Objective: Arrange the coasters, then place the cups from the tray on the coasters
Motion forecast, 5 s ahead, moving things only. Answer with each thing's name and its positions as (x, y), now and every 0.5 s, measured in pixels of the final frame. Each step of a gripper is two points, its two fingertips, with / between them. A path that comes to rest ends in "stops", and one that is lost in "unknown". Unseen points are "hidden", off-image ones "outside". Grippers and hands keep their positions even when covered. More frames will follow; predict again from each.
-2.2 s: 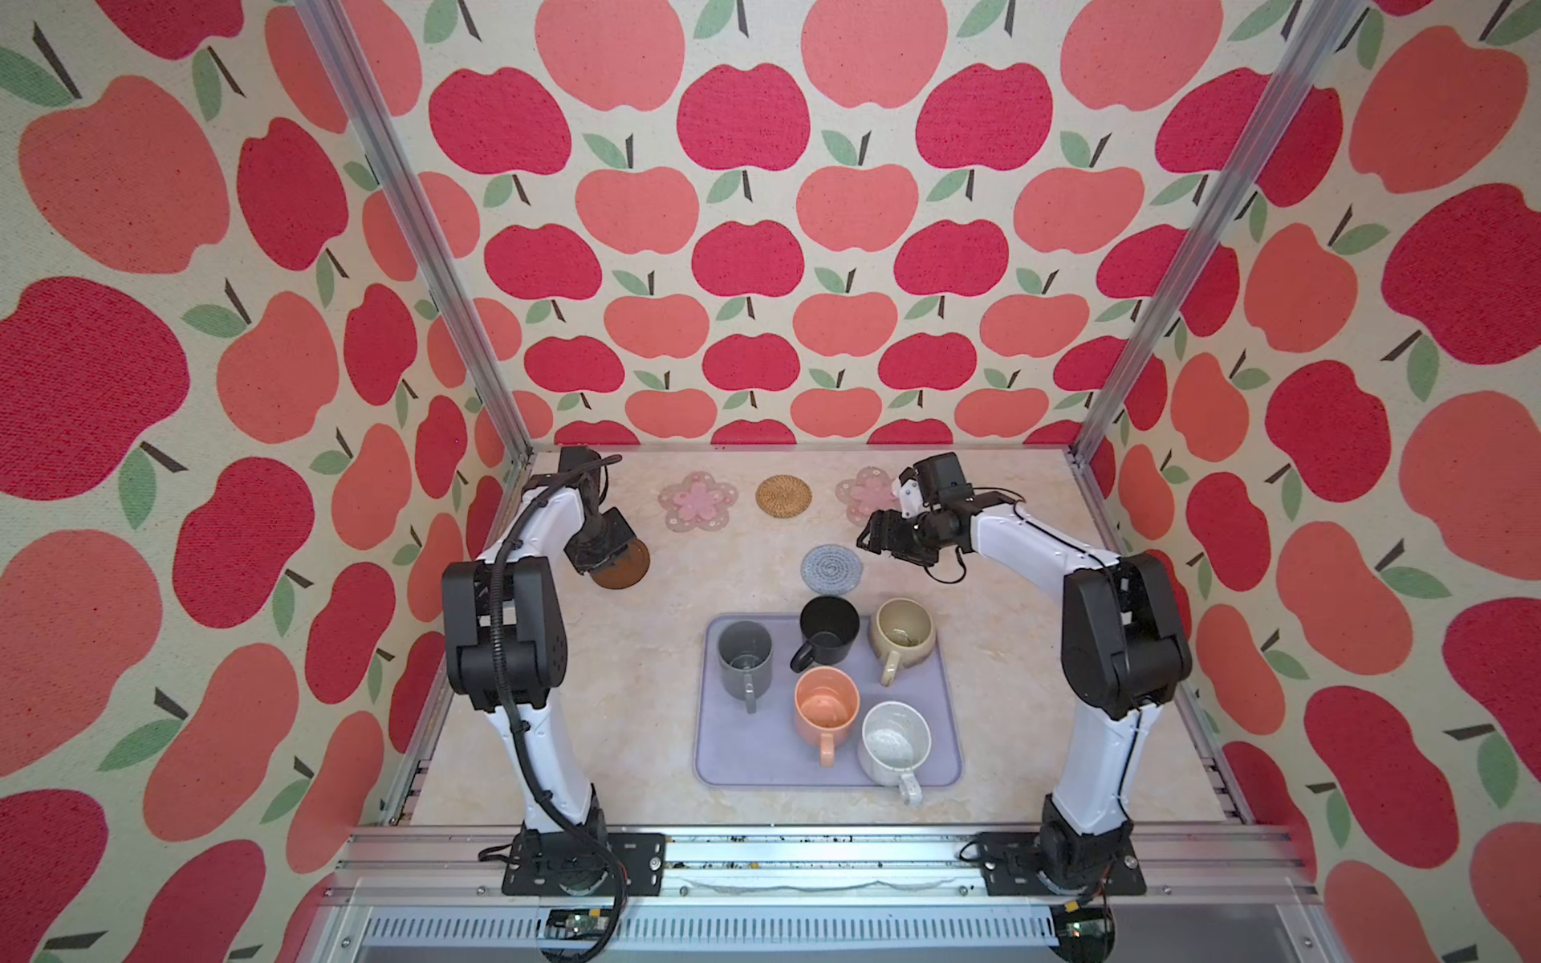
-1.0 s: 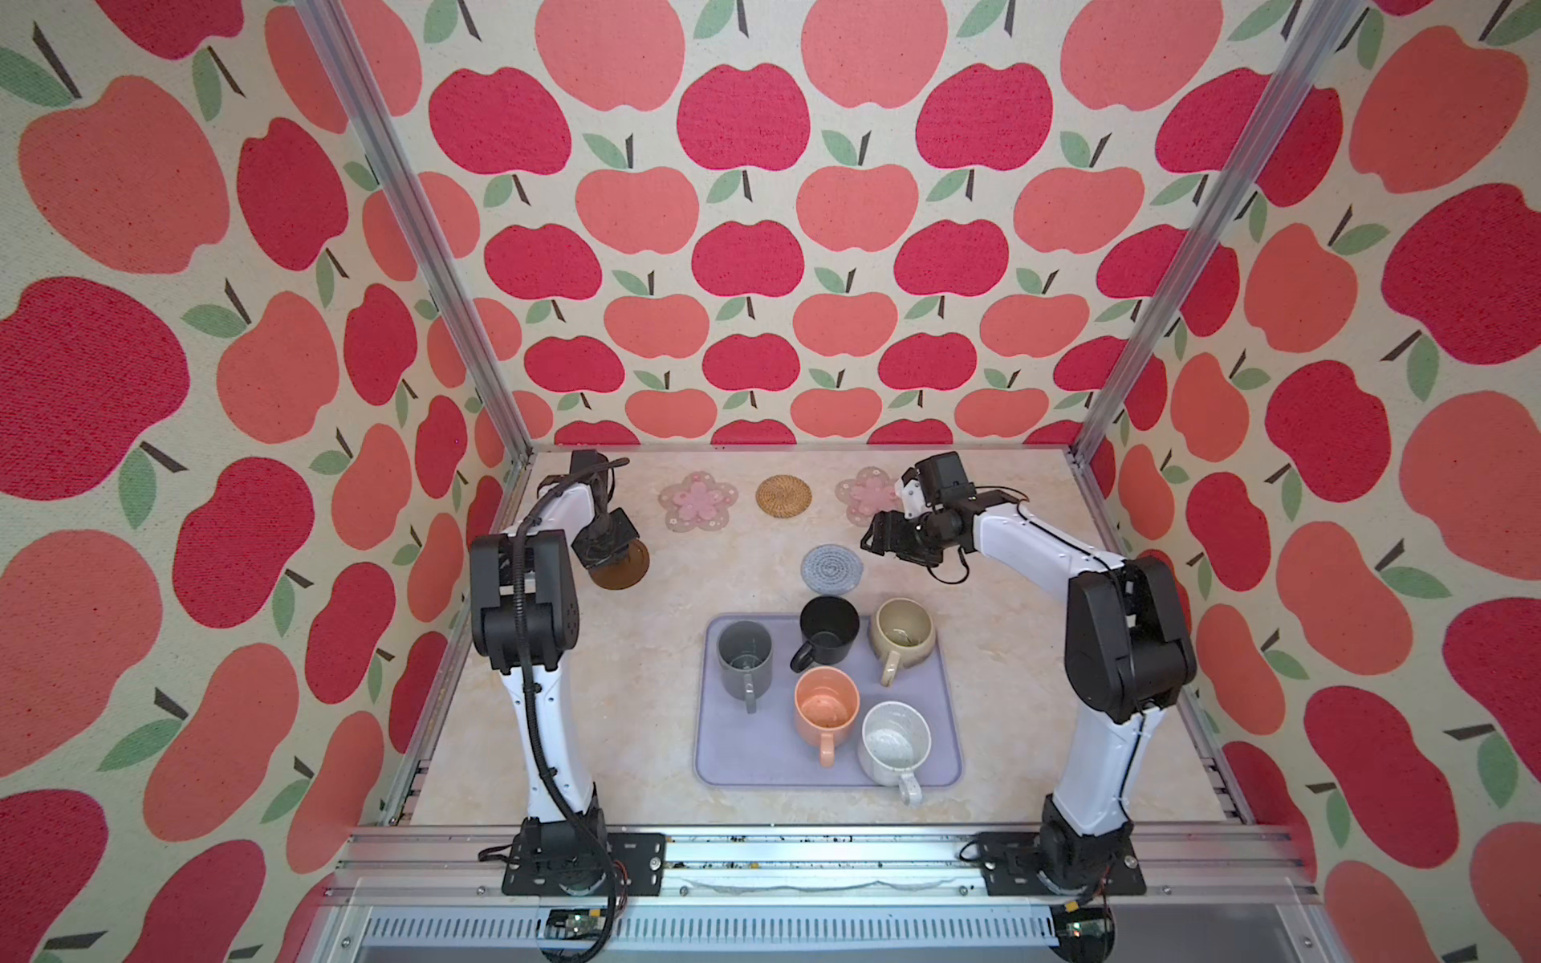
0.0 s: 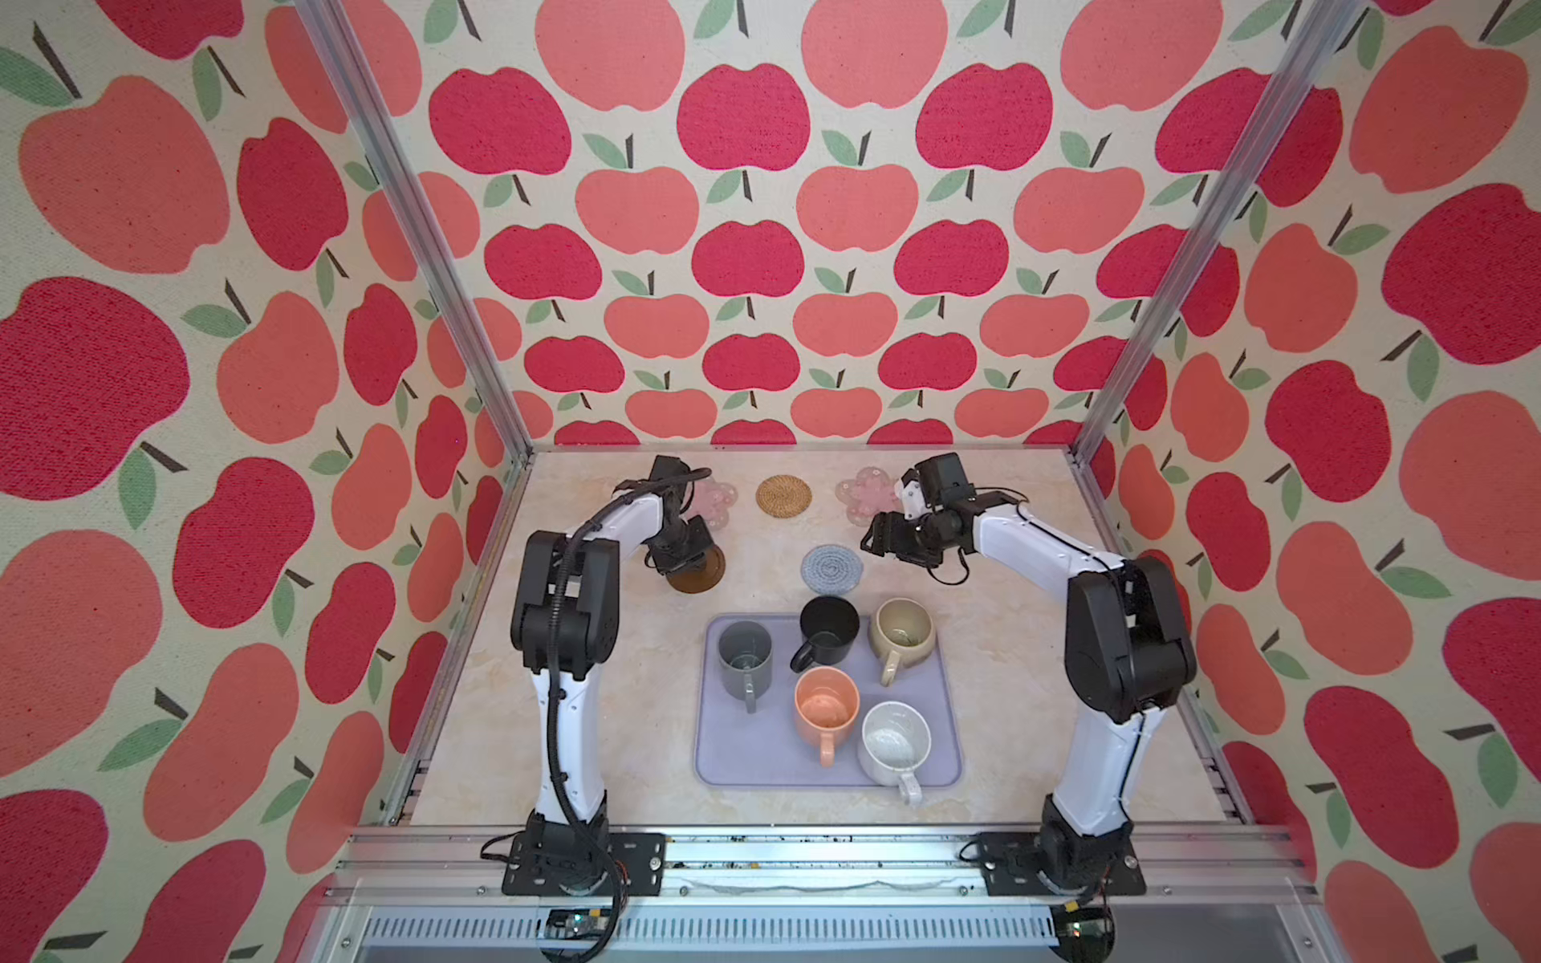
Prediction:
dark brown round coaster: (696, 566) (730, 568) (743, 570) stops
robot's left gripper: (701, 567)/(706, 564) (737, 569)/(742, 566) (751, 571)/(756, 568) (757, 572)/(763, 568) (758, 569)/(766, 565) (728, 544)/(749, 536) (659, 554)/(695, 544) (629, 571)/(678, 557) (626, 581)/(676, 566) stops
robot's right gripper: (862, 545)/(895, 554) (862, 548)/(895, 557) (862, 550)/(895, 559) (862, 549)/(895, 558) (862, 549)/(895, 558) (870, 534)/(904, 542) (901, 534)/(940, 539) (927, 590)/(972, 592) (899, 643)/(944, 642) (880, 662)/(922, 660) (879, 667)/(915, 665)

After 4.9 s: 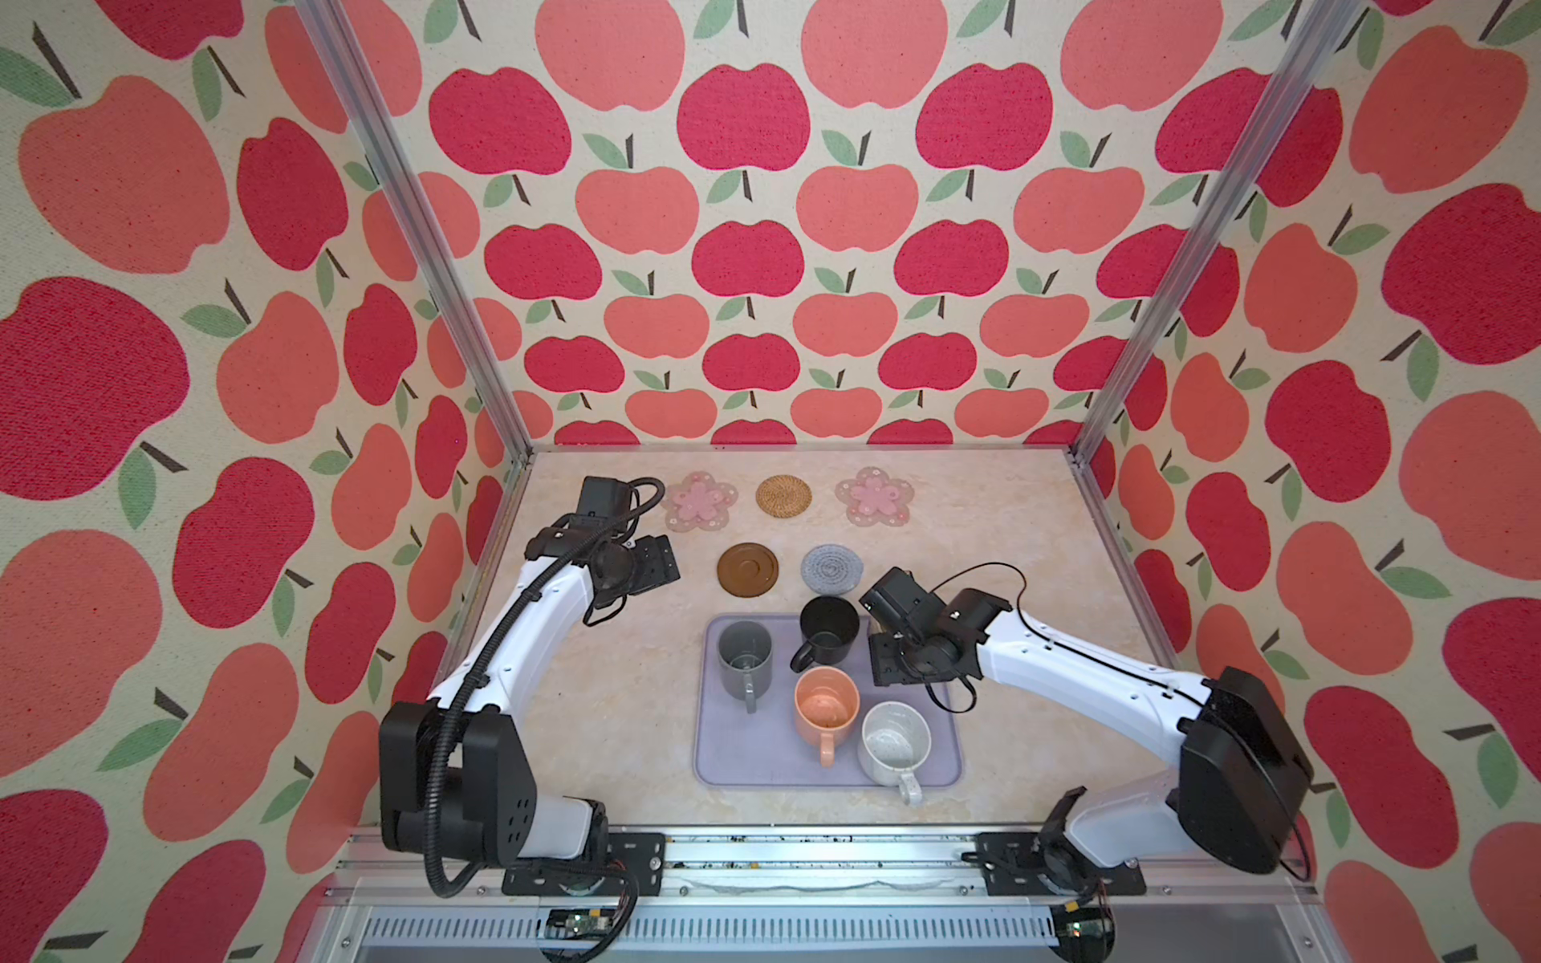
beige mug: (903, 633) (903, 633) (903, 633) (900, 633) (898, 630) (899, 625) (906, 608) (917, 573) (912, 518) (898, 476) (888, 466)
robot's left gripper: (625, 586)/(673, 568) (621, 594)/(669, 574) (625, 594)/(671, 574) (625, 593)/(671, 572) (622, 594)/(668, 572) (621, 594)/(666, 572) (620, 592)/(664, 571) (621, 590)/(664, 568) (621, 571)/(663, 549) (617, 561)/(657, 538) (621, 556)/(660, 534)
robot's right gripper: (877, 667)/(915, 665) (888, 664)/(921, 664) (910, 671)/(938, 673) (899, 672)/(918, 672) (899, 675)/(909, 674) (901, 672)/(912, 671) (911, 654)/(921, 653) (925, 617)/(936, 616) (916, 557)/(926, 557) (897, 507)/(905, 506) (886, 498)/(895, 497)

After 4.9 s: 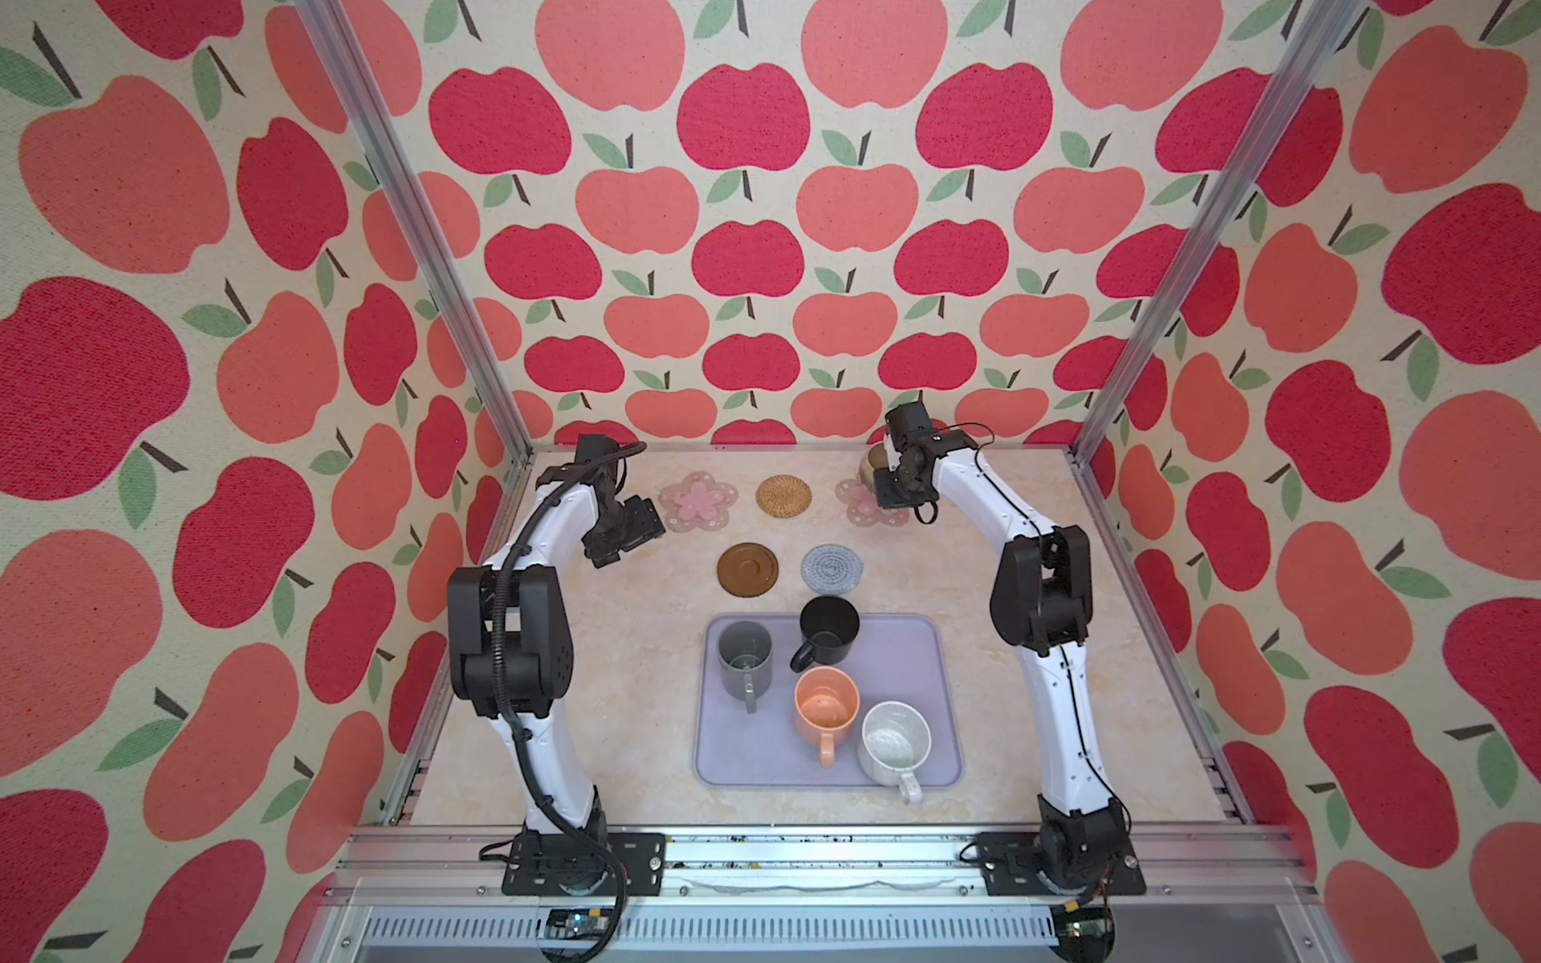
robot's left gripper: (620, 556)/(659, 535) (623, 554)/(661, 533) (622, 556)/(660, 534) (623, 556)/(660, 534) (623, 556)/(660, 534) (621, 557)/(659, 534) (615, 565)/(657, 543) (626, 581)/(672, 563) (635, 611)/(684, 595) (645, 623)/(695, 609) (645, 643)/(695, 632)
robot's right gripper: (887, 498)/(896, 497) (886, 501)/(895, 500) (885, 504)/(893, 503) (879, 507)/(887, 506) (878, 509)/(889, 508) (879, 508)/(897, 507) (894, 517)/(916, 516) (917, 549)/(943, 548) (953, 597)/(985, 598) (964, 620)/(998, 624) (946, 618)/(979, 622)

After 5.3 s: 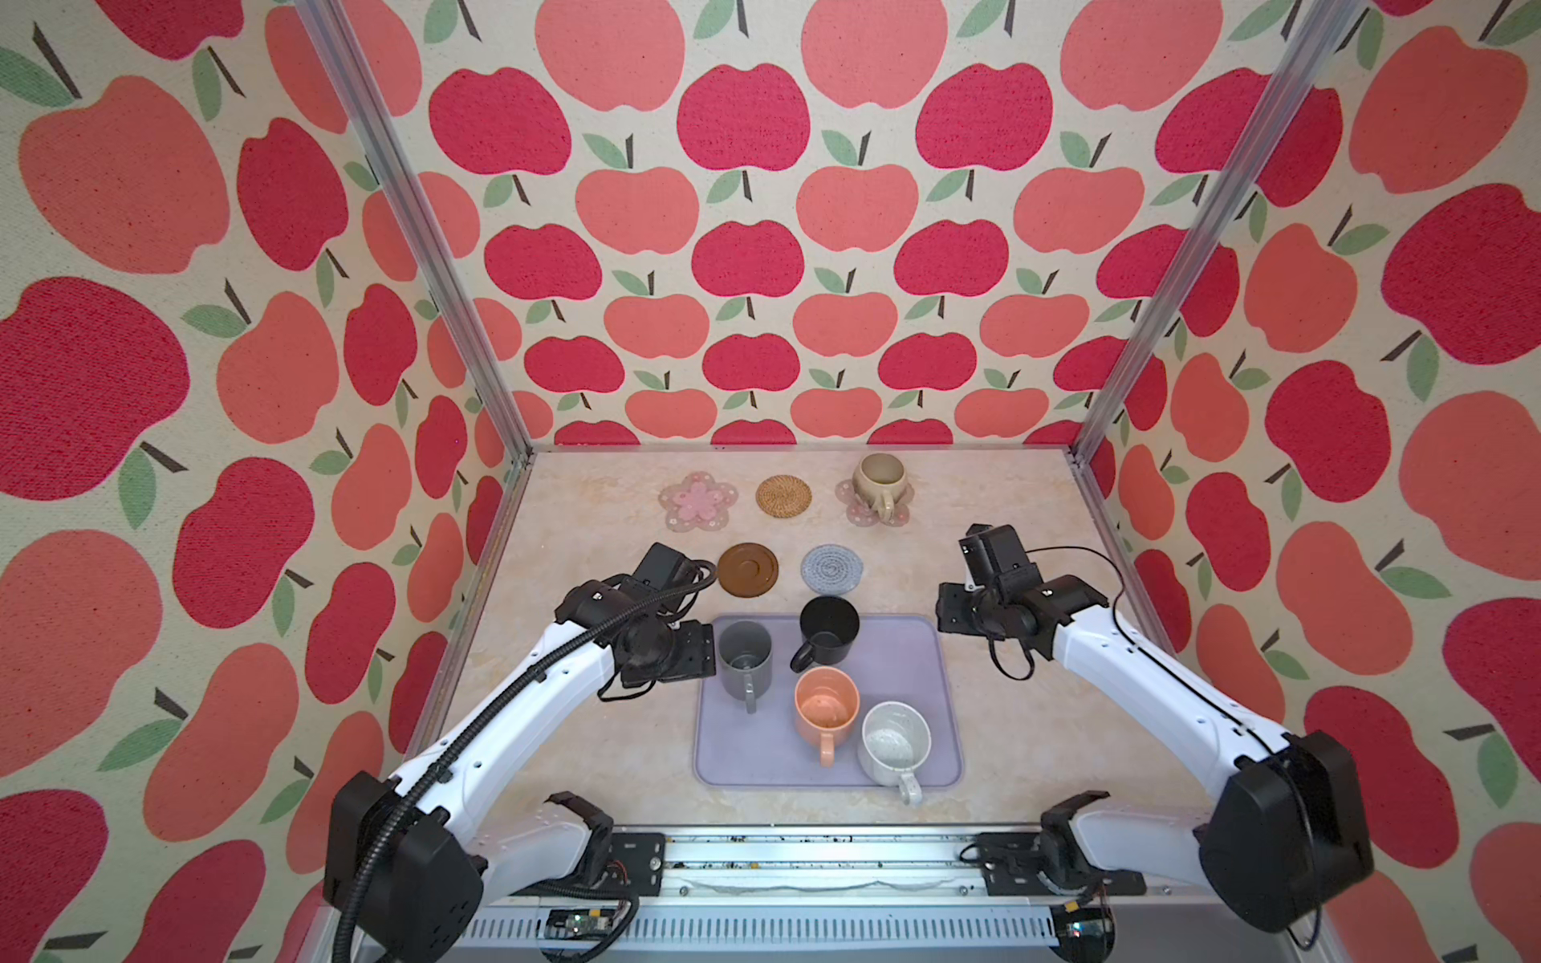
robot's left gripper: (659, 671)/(710, 663) (708, 696)/(757, 690) (709, 697)/(756, 692) (684, 698)/(730, 696) (691, 692)/(731, 694) (689, 690)/(743, 695) (675, 681)/(738, 680) (685, 682)/(747, 685) (692, 692)/(745, 695) (700, 703)/(732, 704) (709, 687)/(734, 689)

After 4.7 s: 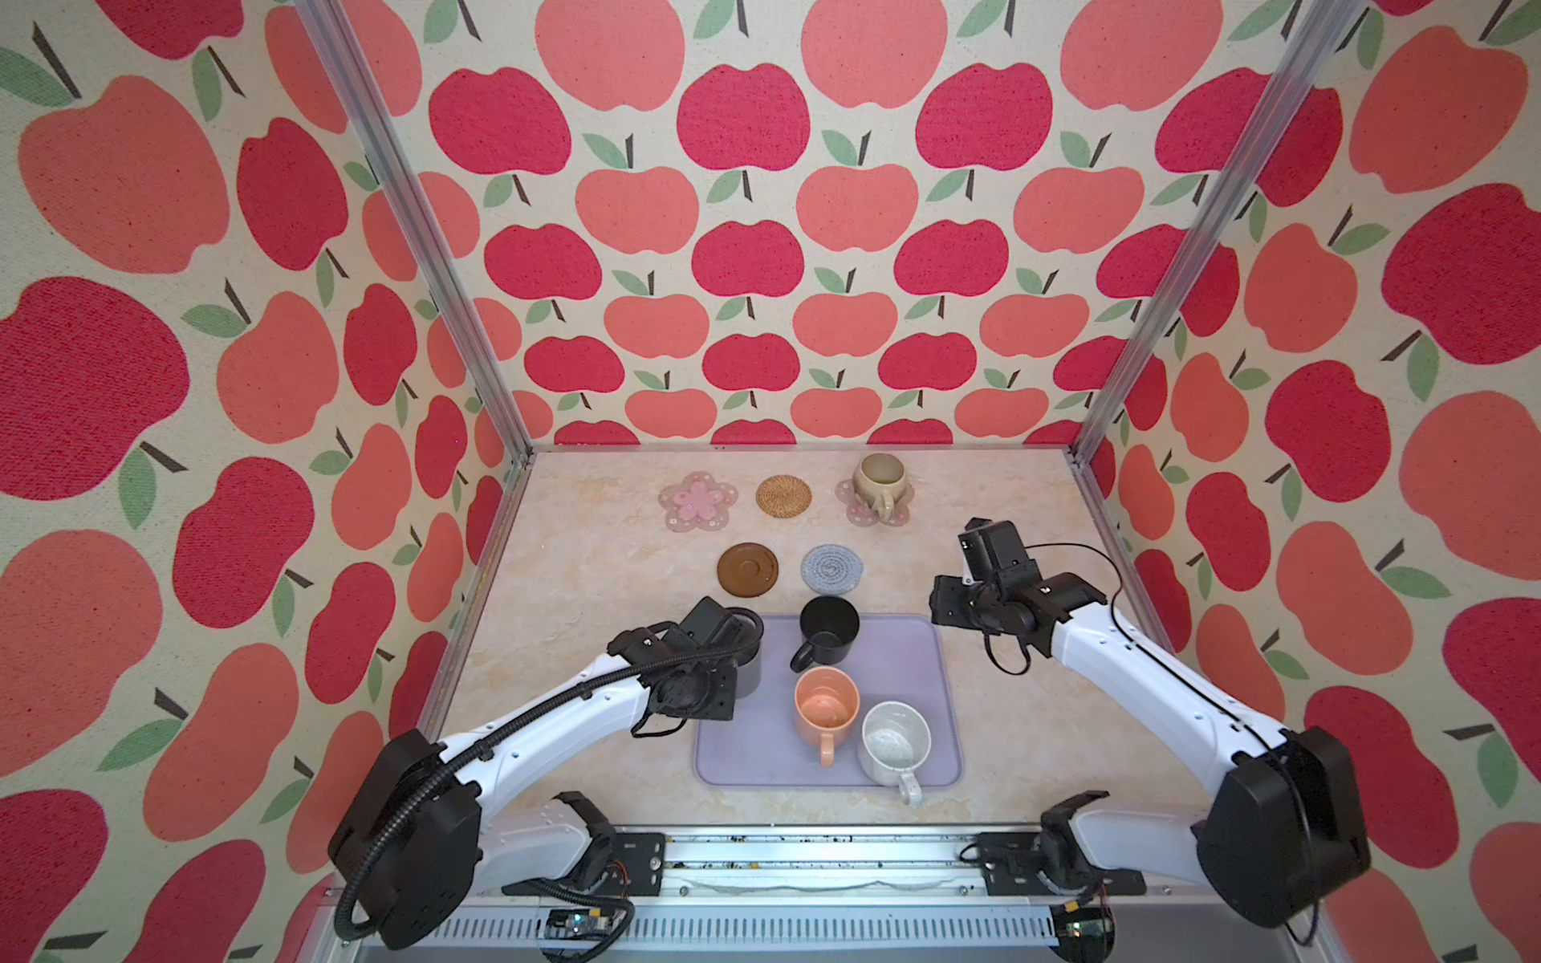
gray mug: (734, 660) (734, 657) (734, 652) (734, 646) (733, 626) (720, 585) (701, 533) (692, 500) (690, 479) (689, 462) (691, 463)
robot's left gripper: (701, 699)/(731, 701) (711, 681)/(735, 684) (721, 680)/(730, 682) (722, 678)/(729, 680) (727, 663)/(734, 664) (712, 617)/(720, 618) (694, 574)/(701, 575) (682, 530)/(689, 531) (689, 512)/(695, 513) (690, 493)/(697, 493) (690, 495)/(697, 495)
robot's right gripper: (930, 601)/(966, 606) (930, 599)/(965, 604) (930, 599)/(965, 604) (930, 598)/(965, 603) (931, 599)/(966, 603) (934, 598)/(970, 600) (938, 585)/(974, 587) (936, 564)/(972, 566) (936, 552)/(972, 554) stops

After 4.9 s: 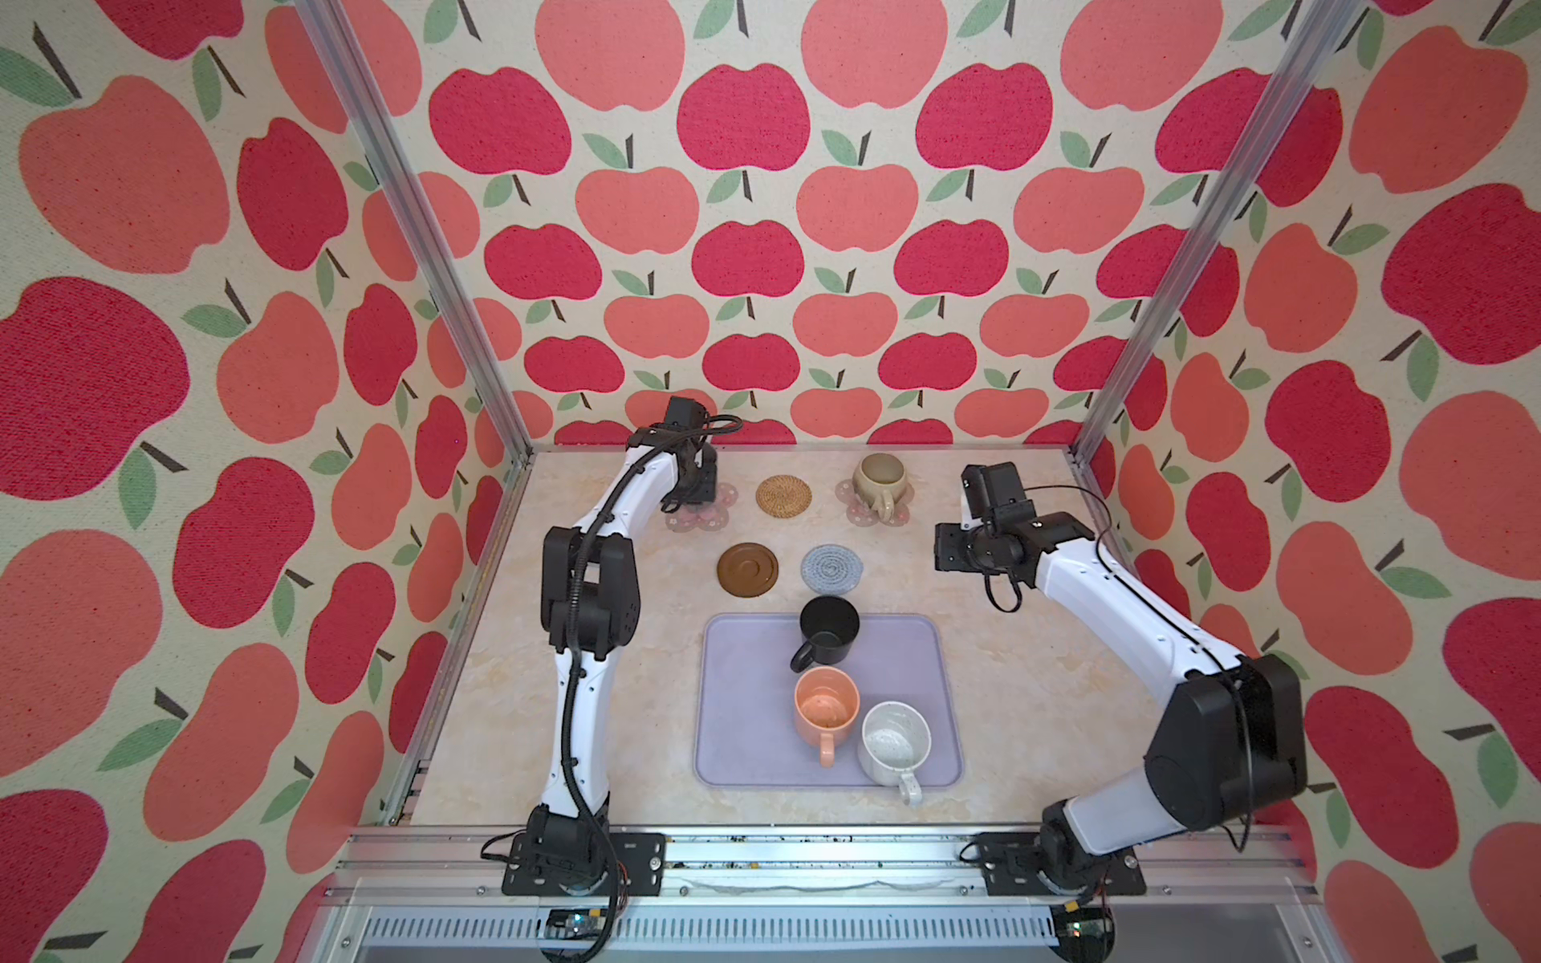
robot's left gripper: (691, 495)/(698, 495) (685, 498)/(692, 498) (688, 502)/(694, 502) (688, 503)/(695, 502) (688, 499)/(699, 498) (691, 498)/(698, 498) (692, 498)/(698, 497) (689, 498)/(700, 497) (680, 496)/(699, 494) (667, 521)/(689, 520) (708, 579)/(730, 581)
robot's right gripper: (936, 549)/(971, 551) (935, 549)/(969, 551) (933, 549)/(968, 550) (933, 549)/(967, 551) (932, 549)/(967, 551) (932, 549)/(967, 551) (932, 549)/(967, 551) (932, 549)/(967, 551) (933, 547)/(967, 550) (933, 564)/(969, 566) (947, 629)/(984, 631)

